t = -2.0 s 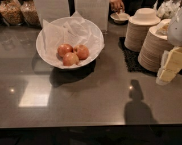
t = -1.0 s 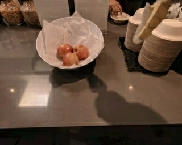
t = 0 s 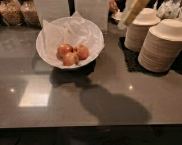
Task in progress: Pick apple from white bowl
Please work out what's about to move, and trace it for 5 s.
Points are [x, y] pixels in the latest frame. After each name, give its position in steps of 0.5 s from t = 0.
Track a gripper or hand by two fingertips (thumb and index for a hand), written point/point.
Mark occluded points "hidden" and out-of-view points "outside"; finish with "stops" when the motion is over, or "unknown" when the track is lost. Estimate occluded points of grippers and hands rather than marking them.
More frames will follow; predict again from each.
red-yellow apple: [71, 60] [71, 60] [71, 60] [71, 60] [71, 60] [71, 60] [71, 60] [71, 60] [71, 59] [69, 58] [67, 58]
robot gripper: [121, 27]/[121, 0] [89, 27]/[82, 0] [79, 27]/[70, 0] [77, 41]/[62, 7] [76, 45]/[59, 9] [74, 53]/[62, 24] [75, 58]/[66, 32] [77, 61]/[69, 37] [82, 63]/[75, 42] [78, 59]/[74, 45] [75, 48]/[73, 42]
hand on the left: [117, 12]/[115, 14] [122, 15]/[119, 17] [122, 14]/[119, 15] [119, 9]/[115, 10] [116, 1]/[113, 1] outside outside outside outside outside [119, 15]/[117, 16]
hand on the right: outside [129, 14]/[133, 15] [128, 14]/[133, 15] outside outside outside outside outside outside [150, 5]/[152, 7] [150, 7]/[153, 8]

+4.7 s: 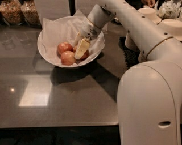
robot gripper: [77, 58]/[73, 46] [74, 44]/[73, 39] [74, 39]/[72, 35] [73, 37]/[72, 33] [73, 36]/[71, 33] [73, 36]/[71, 33] [73, 36]/[71, 33] [75, 42]/[71, 27] [77, 44]/[72, 22] [80, 49]/[74, 22] [83, 59]/[79, 31]
hand on the left: outside [119, 14]/[117, 15] [120, 13]/[116, 14] [121, 13]/[116, 13] [122, 12]/[117, 11] [118, 12]/[116, 14] [121, 16]/[119, 18] [118, 13]/[115, 15] [118, 13]/[116, 15] [119, 13]/[117, 15] outside

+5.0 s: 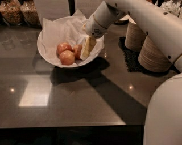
red apple: [80, 52] [80, 52] [81, 50] [80, 50] [80, 50] [80, 46] [80, 39] [79, 42] [79, 43] [79, 44] [77, 44]
red apple: [65, 50] [65, 50] [65, 50] [64, 49] [64, 48] [63, 47] [61, 49] stops
red-yellow apple: [67, 58] [68, 58] [71, 57] [70, 57] [69, 57] [69, 57] [72, 57] [72, 57] [71, 57] [71, 58] [70, 58]
white paper liner: [71, 41] [71, 41] [72, 42] [71, 42] [71, 41] [70, 39] [70, 35] [70, 36] [70, 37] [70, 38] [68, 38]
robot gripper: [83, 59]/[79, 31] [82, 59]/[78, 32] [80, 61]/[77, 35] [80, 60]/[77, 39] [79, 59]/[76, 43] [78, 53]/[76, 40] [80, 47]/[77, 33] [80, 49]/[76, 35] [80, 50]/[75, 36] [80, 51]/[76, 36] [80, 50]/[74, 36]

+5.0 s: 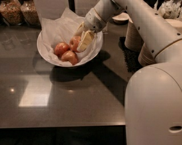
red apple: [77, 44] [76, 43] [73, 42] [73, 42] [73, 40] [74, 42] [79, 51] stops
white paper liner: [68, 38] [67, 38] [66, 37] [66, 37] [66, 37] [70, 40] [71, 40] stops
robot gripper: [80, 50]/[74, 36] [78, 50]/[72, 35] [75, 49]/[69, 34] [75, 48]/[69, 33] [74, 48]/[69, 33] [75, 47]/[69, 29] [80, 52]/[70, 22] [81, 54]/[74, 27] [82, 56]/[76, 30] [82, 57]/[76, 32] [82, 59]/[77, 34]

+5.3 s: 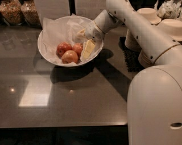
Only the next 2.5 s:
red apple: [80, 51] [79, 51] [79, 51] [81, 43] [84, 30] [82, 29]
robot gripper: [83, 60]/[77, 36] [80, 59]/[76, 41] [78, 58]/[75, 43] [81, 49]/[77, 35] [84, 35]/[78, 21] [82, 35]/[77, 21]

